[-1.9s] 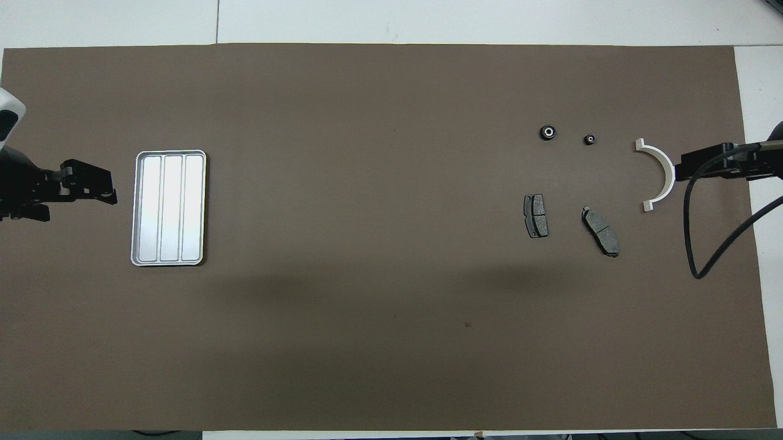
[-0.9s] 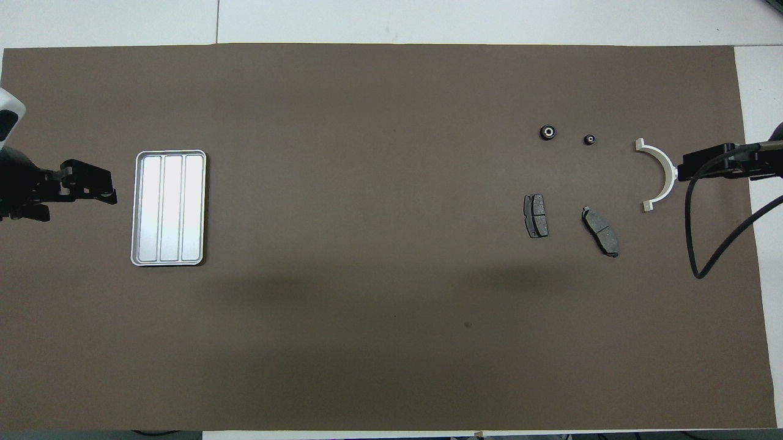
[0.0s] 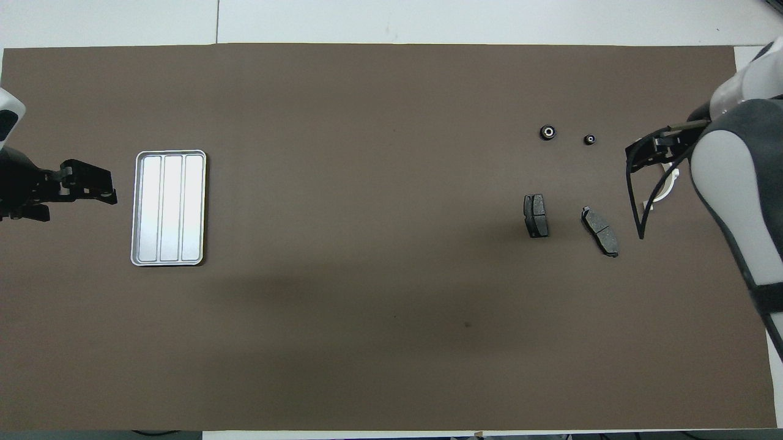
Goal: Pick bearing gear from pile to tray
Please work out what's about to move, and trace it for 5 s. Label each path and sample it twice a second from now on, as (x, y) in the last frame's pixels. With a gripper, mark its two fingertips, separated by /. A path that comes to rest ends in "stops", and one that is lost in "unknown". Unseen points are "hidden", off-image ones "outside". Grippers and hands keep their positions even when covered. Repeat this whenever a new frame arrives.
robot's right gripper: (695, 163)/(637, 168) (629, 141)/(581, 143) (590, 134)/(546, 133) (574, 136)/(533, 135) (573, 135)/(532, 135) (568, 135)/(532, 135) (557, 134)/(536, 134) (554, 135)/(539, 135) (545, 129)/(529, 130) stops

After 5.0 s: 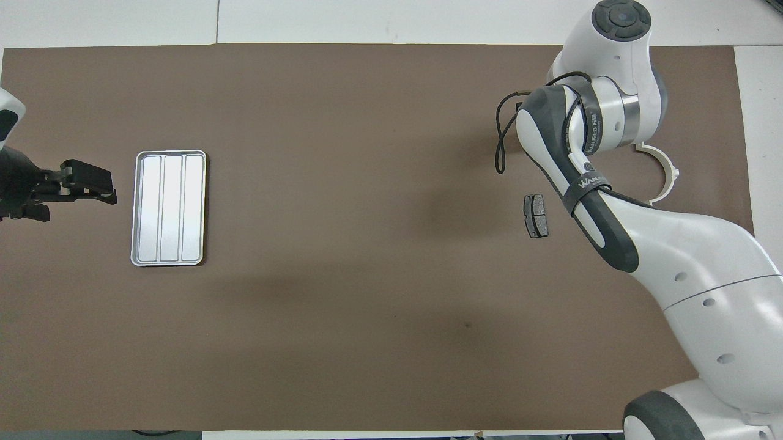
robot's left gripper: (108, 196)/(44, 212) (108, 196)/(44, 212) (108, 196)/(44, 212) (108, 196)/(44, 212) (108, 196)/(44, 212) (109, 196)/(44, 212) (132, 190)/(69, 207) (249, 178)/(201, 208) (341, 179)/(297, 202) (350, 175)/(313, 192) (348, 186)/(317, 200)
robot's right gripper: (549, 129)/(533, 129) (490, 139)/(474, 137) (375, 182)/(361, 174) (345, 208)/(332, 200) (346, 209)/(333, 201) (413, 163)/(372, 145) (561, 114)/(512, 111) (632, 120)/(586, 119) (619, 132)/(576, 132) (612, 134)/(573, 135) (608, 134)/(572, 134)

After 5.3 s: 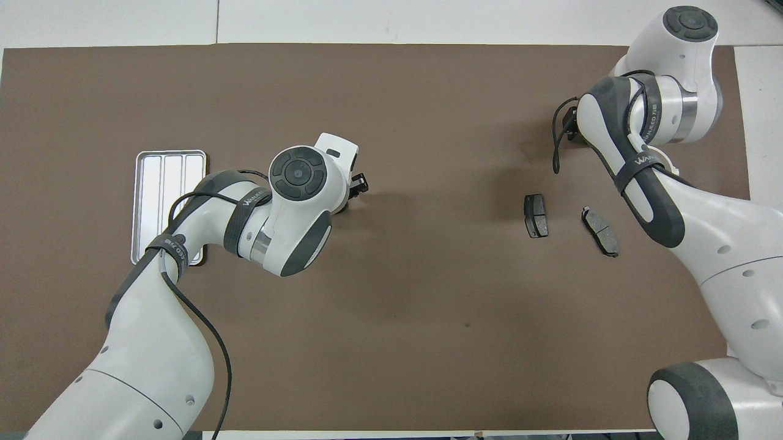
larger black bearing gear: (339, 205) hidden hidden hidden (178, 205) (171, 214) (159, 225) (162, 226) (167, 227) stops
robot's left gripper: (351, 190)/(320, 204) (354, 197)/(326, 209) (347, 204)/(333, 209) (256, 191)/(239, 195) (172, 209)/(154, 210) (176, 215)/(159, 216) (161, 224)/(144, 225) (171, 226)/(156, 228) (174, 227)/(159, 229) (181, 225)/(151, 230) (253, 178)/(215, 193)
robot's right gripper: (606, 135)/(572, 136) (602, 137)/(572, 138) (591, 137)/(577, 137) (589, 138)/(579, 139) (540, 148)/(529, 147) (417, 172)/(407, 166) (344, 201)/(336, 194) (334, 210)/(327, 203) (342, 212)/(323, 193) (439, 150)/(396, 124) (613, 106)/(553, 100)

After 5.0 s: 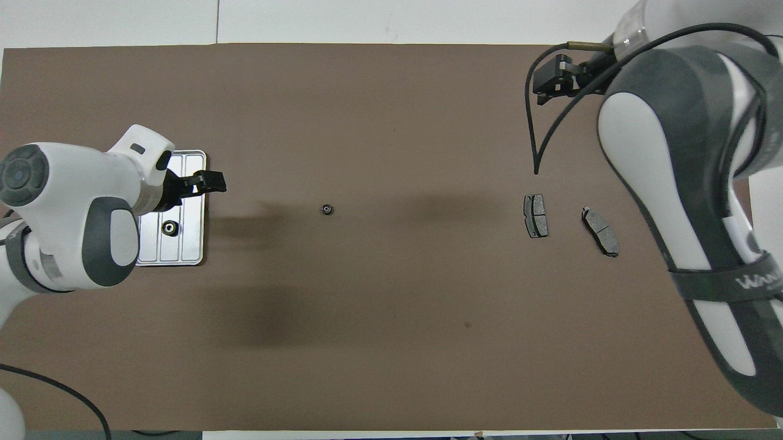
smaller black bearing gear: (327, 209) (327, 209) (327, 209) hidden hidden hidden (170, 178) (173, 178) (175, 180) (172, 184) (170, 186)
robot's left gripper: (262, 178)/(224, 193) (341, 191)/(307, 200) (334, 198)/(308, 206) (334, 201)/(313, 208) (329, 204)/(319, 208) (255, 181)/(244, 184) (175, 176)/(164, 178) (173, 176)/(162, 178) (177, 177)/(166, 179) (172, 181)/(161, 183) (179, 177)/(146, 182)
robot's right gripper: (621, 107)/(561, 101) (705, 143)/(641, 145) (726, 153)/(659, 155) (739, 152)/(672, 152) (740, 151)/(672, 152) (740, 151)/(672, 152) (739, 151)/(672, 152) (739, 152)/(671, 153) (734, 155)/(667, 155) stops

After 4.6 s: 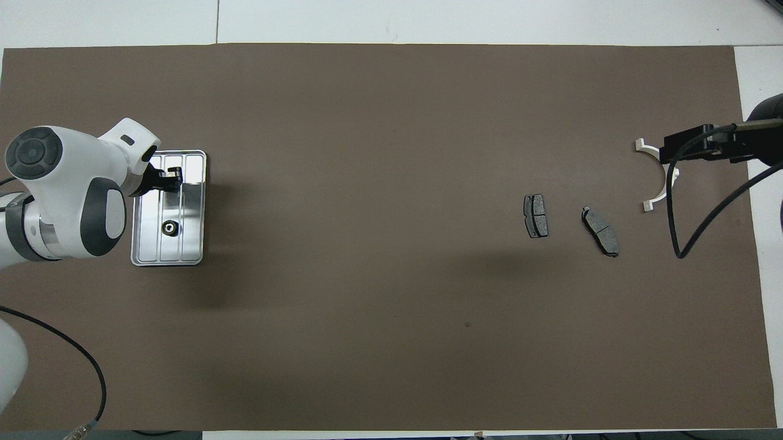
robot's left gripper: (172, 181)/(161, 183) (171, 171)/(128, 178) (111, 182)/(50, 191) (59, 202)/outside (85, 172)/(18, 183) (74, 171)/(4, 182) (70, 173)/outside (63, 192)/outside (54, 202)/outside (75, 205)/(5, 216) (84, 209)/(15, 219)

